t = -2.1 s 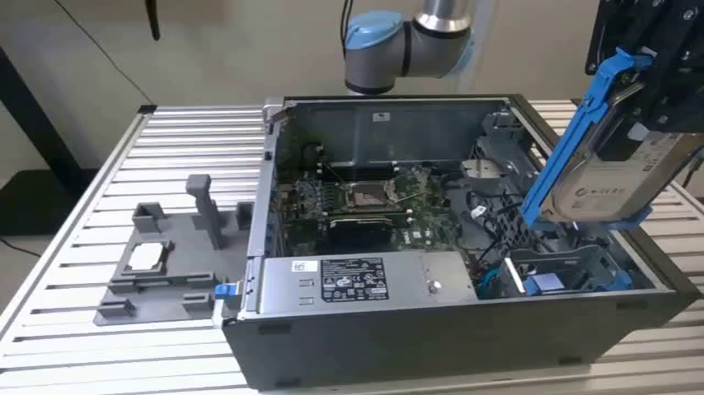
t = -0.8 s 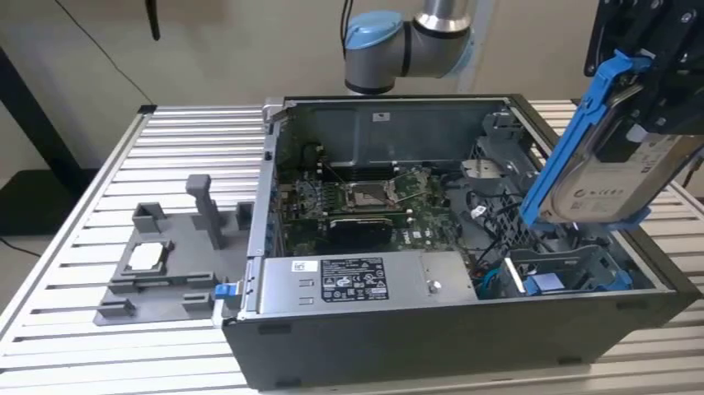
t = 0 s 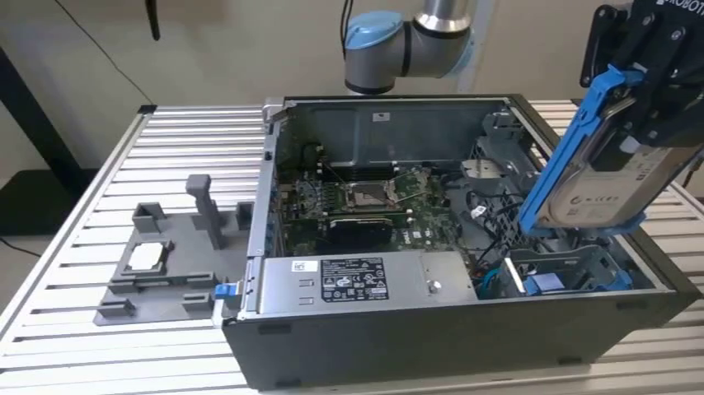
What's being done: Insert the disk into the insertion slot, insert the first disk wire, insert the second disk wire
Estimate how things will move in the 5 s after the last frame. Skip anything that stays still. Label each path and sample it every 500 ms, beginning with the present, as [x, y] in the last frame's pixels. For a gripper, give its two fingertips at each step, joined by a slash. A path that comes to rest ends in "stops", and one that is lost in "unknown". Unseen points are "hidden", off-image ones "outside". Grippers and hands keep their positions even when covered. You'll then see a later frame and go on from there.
hard disk in blue caddy: [620, 160] [618, 166] [616, 171] [614, 175] [612, 177] [611, 179] [608, 182] [605, 185] [604, 192] [602, 199] [598, 205]
gripper: [585, 152]/[601, 169] [583, 157]/[598, 175] [581, 162]/[596, 180] [579, 166]/[594, 184] [578, 168]/[593, 186] [576, 170]/[591, 188] [574, 173]/[588, 191] [570, 176]/[584, 194] [571, 183]/[585, 201] [570, 190]/[583, 208] [568, 196]/[581, 214]

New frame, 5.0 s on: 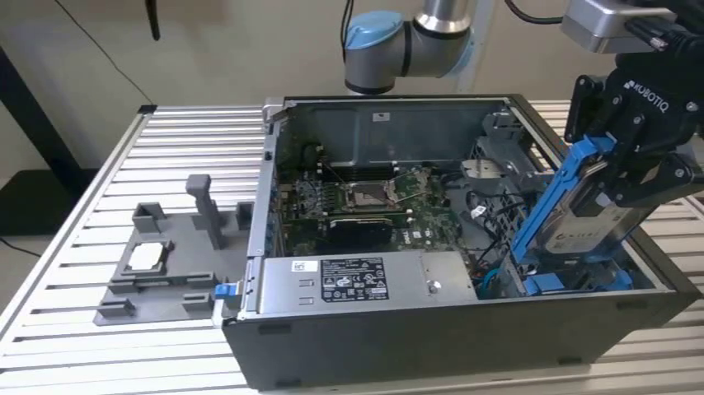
hard disk in blue caddy: [598, 205] [596, 210] [593, 215] [591, 222] [586, 228] [582, 234] [559, 267] [543, 291] stops
gripper: [568, 196]/[581, 214] [567, 201]/[580, 219] [565, 206]/[577, 224] [562, 212]/[574, 230] [558, 218]/[569, 237] [554, 224]/[566, 242] [554, 219]/[570, 244] [557, 210]/[577, 239] [563, 204]/[583, 232] [573, 199]/[594, 227] [583, 195]/[605, 224]

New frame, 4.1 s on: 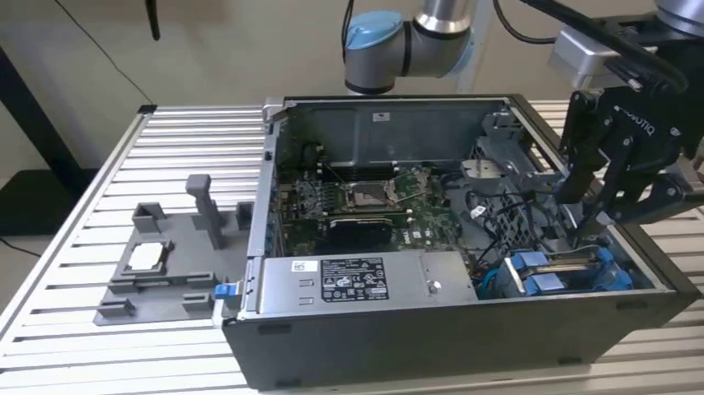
gripper: [565, 202]/[585, 231] [575, 198]/[596, 226] [583, 195]/[605, 224] [580, 196]/[603, 224] [580, 196]/[605, 223] [580, 196]/[603, 220] [587, 205]/[595, 213] [592, 212]/[599, 219] [589, 216]/[595, 223] [581, 218]/[587, 225] [576, 221]/[582, 228]

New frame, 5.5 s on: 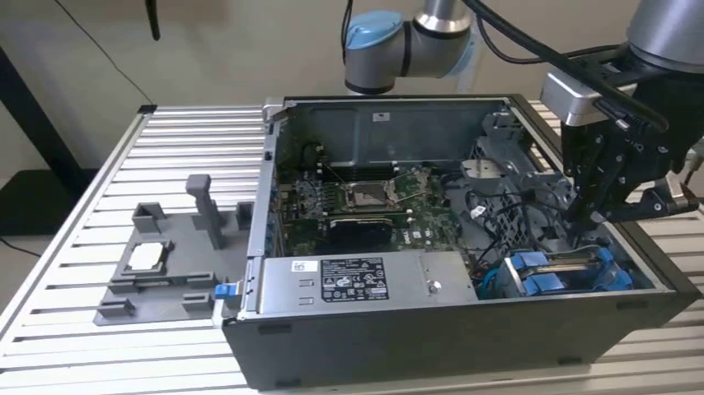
gripper: [575, 222]/[581, 228] [582, 223]/[588, 230] [581, 224]/[587, 231] [579, 227]/[585, 234] [578, 228]/[583, 235] [575, 232]/[579, 239] [577, 238]/[582, 244] [577, 241]/[582, 248] stops

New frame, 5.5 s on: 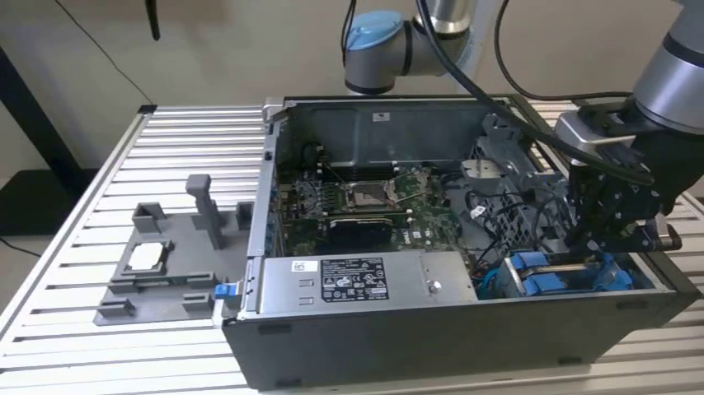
gripper: [574, 248]/[578, 254] [572, 249]/[577, 256] [573, 243]/[581, 255] [578, 237]/[586, 249] [584, 229]/[593, 241] [590, 220]/[599, 232] [596, 211]/[606, 223] [603, 202]/[613, 214] [604, 201]/[614, 213] [601, 198]/[612, 210] [593, 188]/[602, 199]

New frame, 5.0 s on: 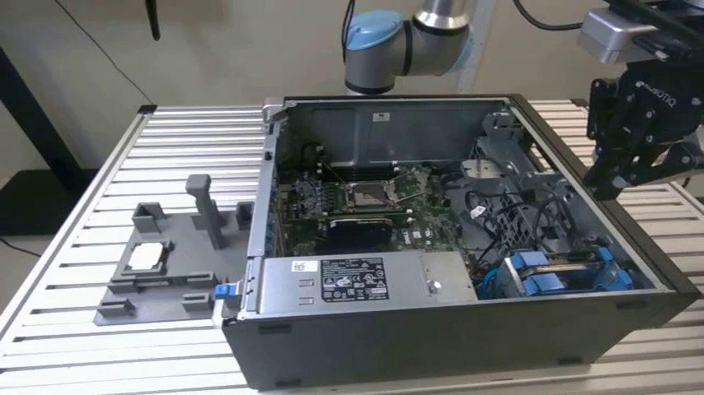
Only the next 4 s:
gripper: [593, 188]/[602, 199] [584, 181]/[593, 193] [568, 182]/[577, 193] [548, 182]/[556, 193] [533, 182]/[540, 194] [524, 185]/[531, 196] [519, 187]/[527, 198] [518, 190]/[526, 201] [515, 192]/[524, 202]

